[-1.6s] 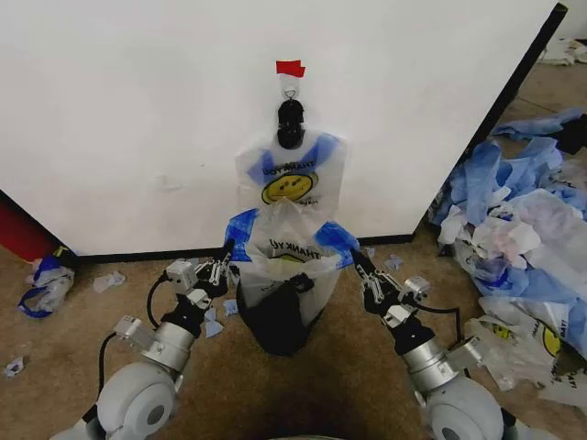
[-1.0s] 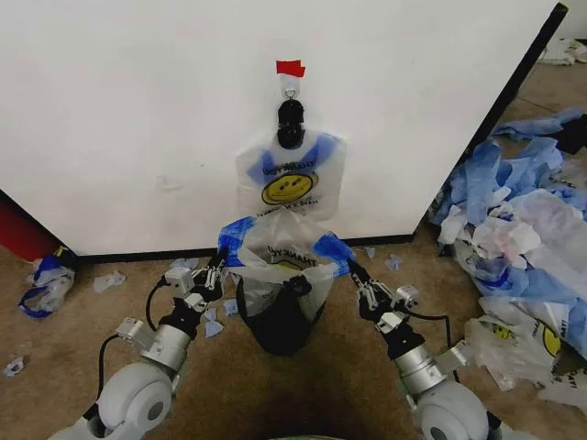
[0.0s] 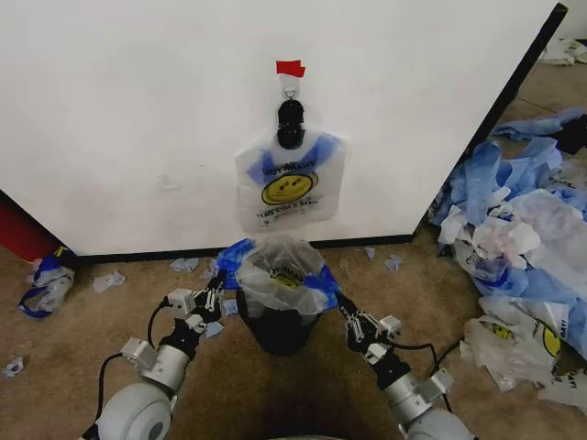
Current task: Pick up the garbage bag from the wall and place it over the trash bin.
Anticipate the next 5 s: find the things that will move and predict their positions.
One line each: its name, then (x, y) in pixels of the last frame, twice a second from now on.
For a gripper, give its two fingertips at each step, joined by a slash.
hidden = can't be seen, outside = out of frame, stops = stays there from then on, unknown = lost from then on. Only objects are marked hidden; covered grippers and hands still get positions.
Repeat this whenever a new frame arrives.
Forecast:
plastic bag with blue handles: (280, 276) (279, 288) (278, 301) (277, 312) (277, 316) (275, 319) (275, 319) (275, 318) (276, 317) stops
robot's left gripper: (224, 270)/(224, 270) (217, 284)/(217, 284) (217, 299)/(217, 299) (218, 309)/(218, 309) (220, 317)/(220, 317) (218, 322)/(218, 322) (218, 326)/(218, 326) (217, 317)/(218, 317) stops
robot's right gripper: (339, 293)/(339, 293) (337, 303)/(337, 303) (339, 323)/(339, 323) (340, 336)/(340, 336) (342, 337)/(342, 337) (335, 344)/(335, 344) (335, 343)/(335, 343) (339, 331)/(339, 331) (340, 333)/(340, 333) (346, 325)/(346, 326) (349, 324)/(348, 324)

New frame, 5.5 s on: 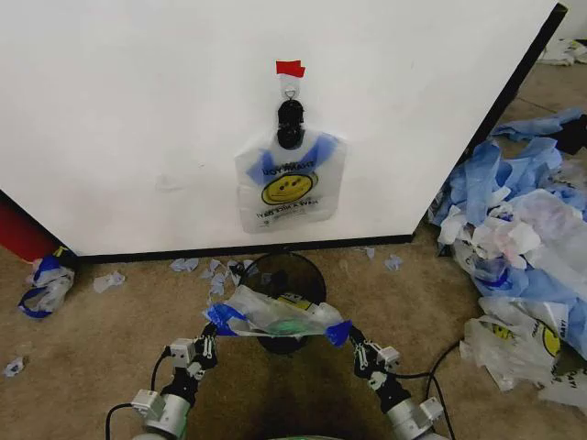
plastic bag with blue handles: (277, 313) (279, 320) (281, 321) stops
robot's left gripper: (215, 316)/(215, 316) (215, 327)/(216, 327) (227, 329)/(227, 329) (233, 332)/(233, 332) (229, 336)/(229, 336) (224, 329)/(224, 329) (223, 323)/(223, 323) (221, 323)/(227, 324) (213, 321)/(239, 324) stops
robot's right gripper: (349, 324)/(349, 324) (347, 334)/(347, 334) (342, 337)/(342, 337) (339, 340)/(339, 340) (344, 339)/(344, 339) (350, 329)/(350, 329) (350, 326)/(350, 326) stops

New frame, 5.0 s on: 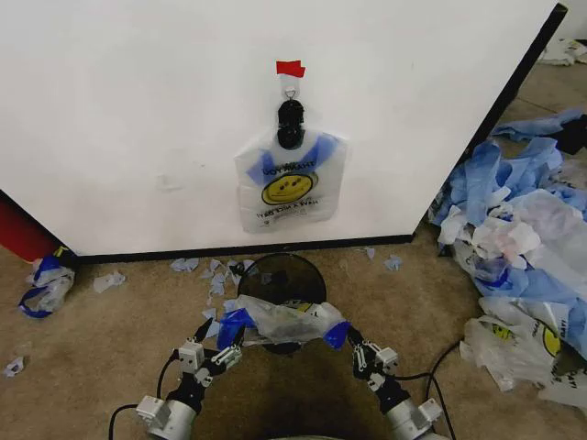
robot's left gripper: (212, 320)/(243, 324) (213, 320)/(244, 324) (212, 321)/(243, 325) (213, 323)/(244, 328) (214, 329)/(245, 335) (214, 331)/(245, 337) stops
robot's right gripper: (347, 325)/(347, 325) (347, 324)/(346, 325) (349, 328)/(341, 331) (345, 334)/(337, 337) (342, 340)/(334, 344) (340, 343)/(332, 347) (338, 346)/(330, 350) (338, 350)/(330, 355) (335, 352)/(328, 359) (339, 348)/(325, 363) (348, 350)/(325, 377)

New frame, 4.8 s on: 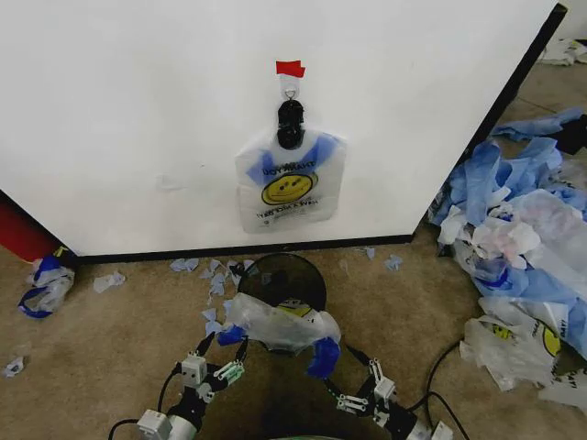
robot's left gripper: (215, 333)/(246, 339) (211, 335)/(243, 341) (200, 336)/(232, 341) (188, 293)/(221, 301) (190, 296)/(223, 305) (200, 263)/(230, 277) (195, 260)/(222, 275) (210, 267)/(234, 281) (228, 270)/(254, 285) (227, 271)/(254, 285) (210, 254)/(235, 266)
robot's right gripper: (345, 348)/(323, 372) (349, 353)/(325, 381) (347, 352)/(323, 380) (346, 345)/(322, 371) (347, 342)/(322, 367) (350, 335)/(324, 357) (342, 334)/(316, 354) (342, 339)/(317, 359) (352, 336)/(326, 358) (360, 324)/(334, 345) (381, 286)/(353, 304)

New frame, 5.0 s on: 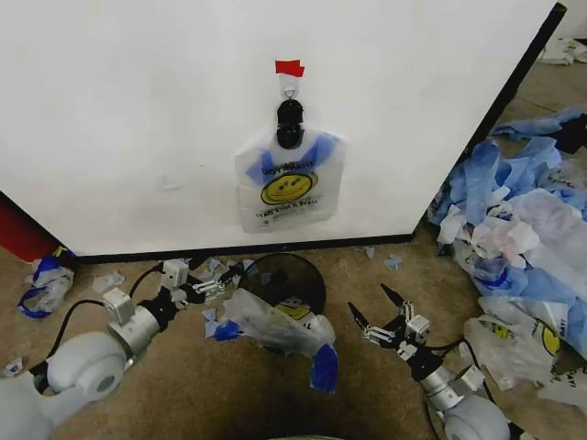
plastic bag with blue handles: (281, 329) (281, 329) (281, 329) (281, 329) (281, 330) (278, 334) (273, 339) (266, 326) (257, 314) (253, 307) (254, 297)
black mesh trash bin: (282, 303) (282, 303) (282, 303) (282, 303) (282, 303) (281, 304) (280, 304) (271, 293) (256, 283) (245, 281) (240, 281)
robot's left gripper: (210, 254)/(235, 266) (249, 247)/(268, 261) (262, 255)/(278, 269) (253, 259)/(265, 272) (258, 258)/(267, 269) (271, 261)/(278, 271) (270, 264)/(270, 265) (259, 255)/(260, 256) (240, 243)/(240, 244) (210, 252)/(211, 253) (208, 256)/(209, 256)

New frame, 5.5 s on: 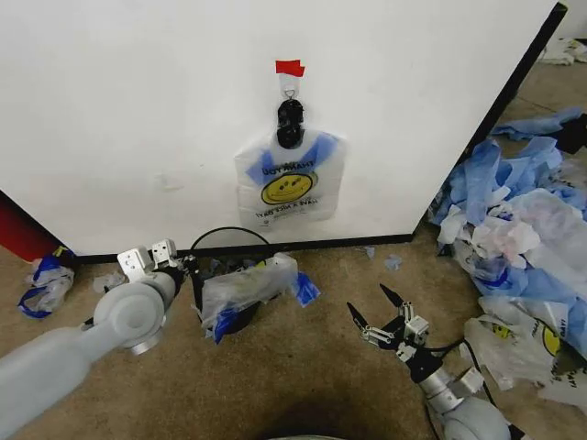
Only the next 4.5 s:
plastic bag with blue handles: (254, 288) (258, 291) (261, 288) (264, 291) (267, 301) (267, 310) (266, 317) stops
black mesh trash bin: (234, 280) (238, 286) (241, 283) (244, 285) (242, 298) (241, 303) stops
robot's left gripper: (195, 255)/(196, 255) (196, 265)/(197, 264) (200, 264)/(201, 264) (202, 269)/(203, 268) (203, 283)/(204, 282) (204, 299)/(204, 298) (196, 297)/(209, 290) (179, 269)/(207, 266) (191, 286)/(214, 287) (190, 283)/(208, 284)

